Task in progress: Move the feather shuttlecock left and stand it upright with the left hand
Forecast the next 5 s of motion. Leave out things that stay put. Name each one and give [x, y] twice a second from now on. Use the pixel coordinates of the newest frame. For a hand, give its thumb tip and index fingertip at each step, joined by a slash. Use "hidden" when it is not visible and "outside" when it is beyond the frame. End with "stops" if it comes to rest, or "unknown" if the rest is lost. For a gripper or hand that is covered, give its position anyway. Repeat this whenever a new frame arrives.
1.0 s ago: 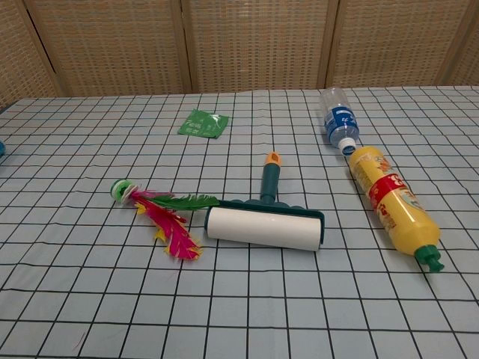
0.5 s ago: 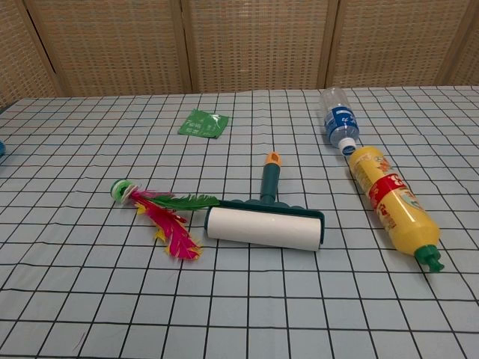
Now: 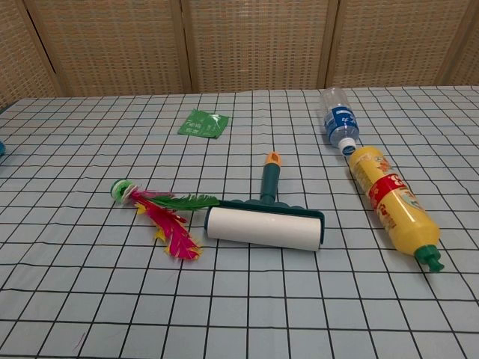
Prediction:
feather shuttlecock: [162, 214] [162, 214] [162, 214] [162, 214] [163, 214] [163, 214] [164, 216] [160, 211] [134, 160] [108, 136] [112, 147]
left robot hand: outside outside [40, 163]/[50, 141] [118, 192]/[126, 177] [149, 211]/[155, 199] [163, 220]/[168, 209] [174, 223]/[176, 216] [172, 215]/[172, 209] [137, 162]/[137, 155] [101, 133]/[106, 123] [92, 146]/[105, 128]

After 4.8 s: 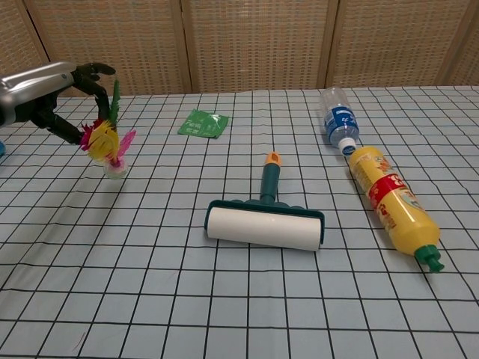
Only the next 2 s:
feather shuttlecock: [108, 139] [117, 158] [108, 154] [99, 152] [98, 152]
left robot hand: [88, 141]/[101, 124] [98, 154]/[111, 134] [79, 137]/[85, 86] [63, 123]/[64, 47] outside

